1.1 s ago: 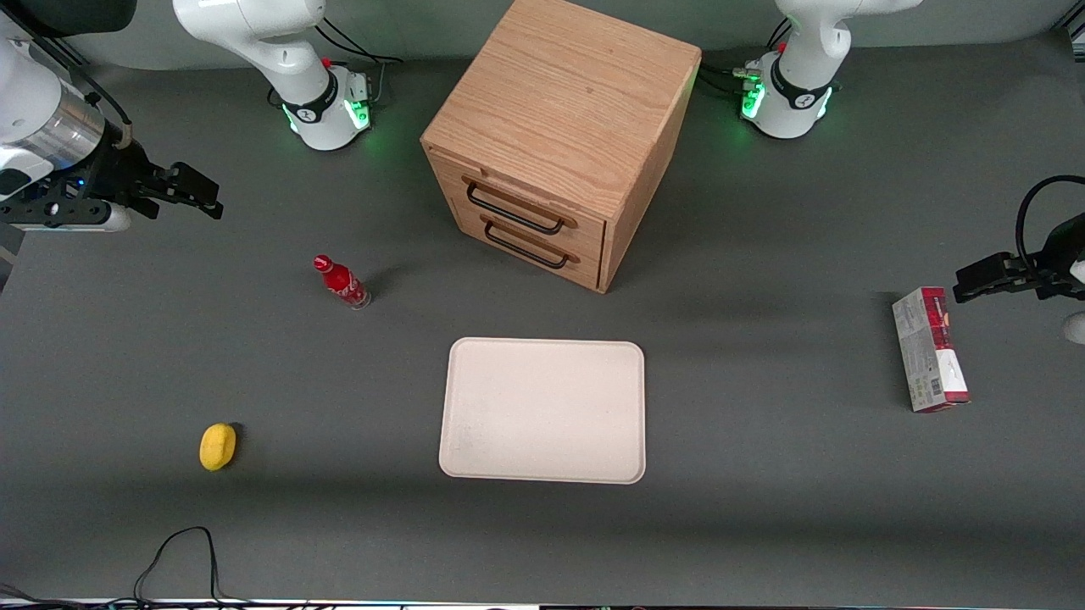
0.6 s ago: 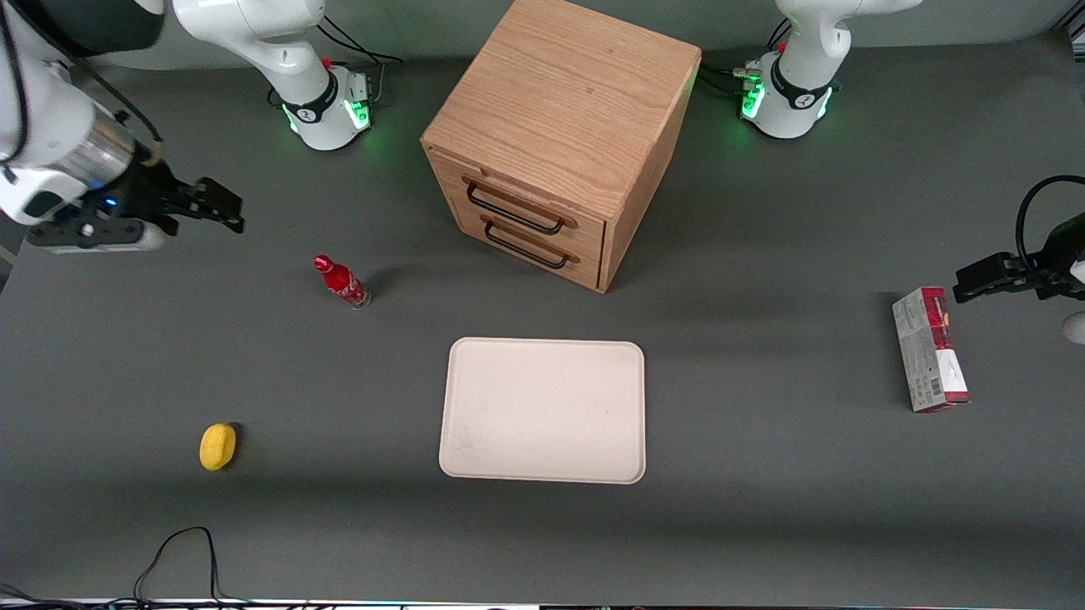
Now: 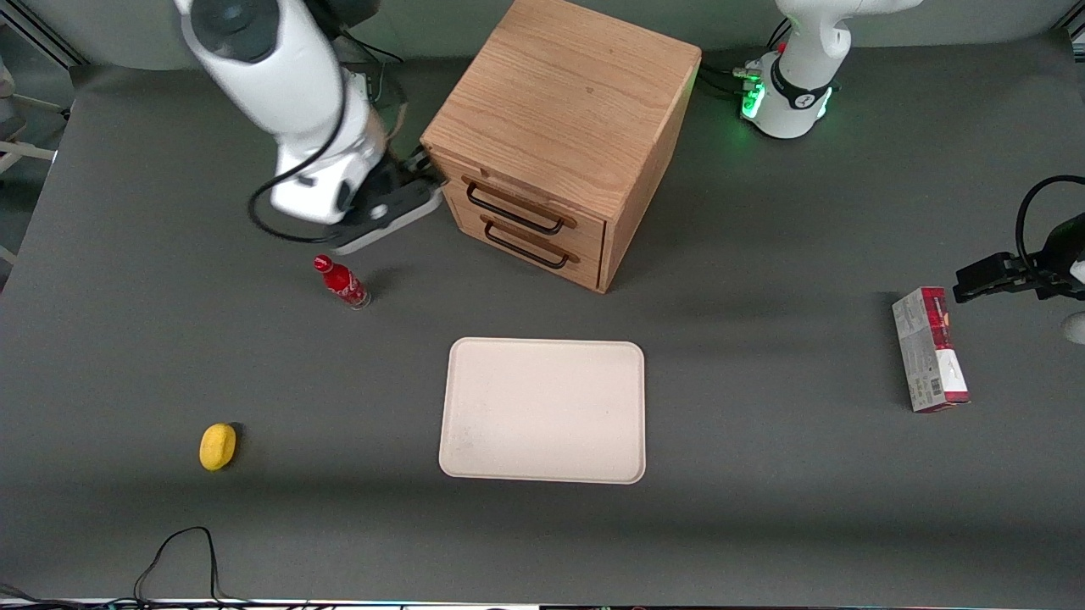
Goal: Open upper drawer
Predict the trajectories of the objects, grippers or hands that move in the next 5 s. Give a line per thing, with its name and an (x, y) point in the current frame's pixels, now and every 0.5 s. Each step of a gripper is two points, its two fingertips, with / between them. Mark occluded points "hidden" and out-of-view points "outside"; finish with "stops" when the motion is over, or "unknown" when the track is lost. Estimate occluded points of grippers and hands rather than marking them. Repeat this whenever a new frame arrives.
wooden upper drawer with black handle: (549, 149) (549, 149) (549, 150) (548, 152) (546, 155) (536, 174) (510, 220) (485, 264) stops
gripper: (375, 233)/(432, 204) (462, 206)/(501, 161) (481, 237)/(511, 190) (482, 249)/(509, 203) (481, 262)/(507, 217) (466, 290)/(488, 241) (429, 342)/(450, 291) (384, 388)/(410, 335) (306, 404)/(349, 350) (167, 304)/(230, 280) (134, 212)/(195, 205)

